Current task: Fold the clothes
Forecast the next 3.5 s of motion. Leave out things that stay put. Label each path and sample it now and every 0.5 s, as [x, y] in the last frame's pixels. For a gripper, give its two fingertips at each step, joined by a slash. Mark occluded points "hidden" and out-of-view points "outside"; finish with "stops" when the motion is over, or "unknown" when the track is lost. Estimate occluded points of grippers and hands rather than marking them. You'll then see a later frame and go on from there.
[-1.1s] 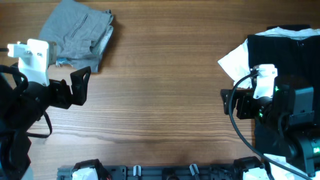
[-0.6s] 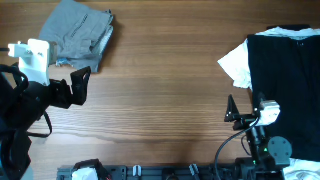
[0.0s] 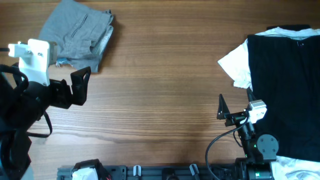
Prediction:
robot's left gripper: [52, 61]/[90, 69] [52, 61]/[89, 69] [85, 74]/[117, 89] [97, 92]/[123, 101] stops

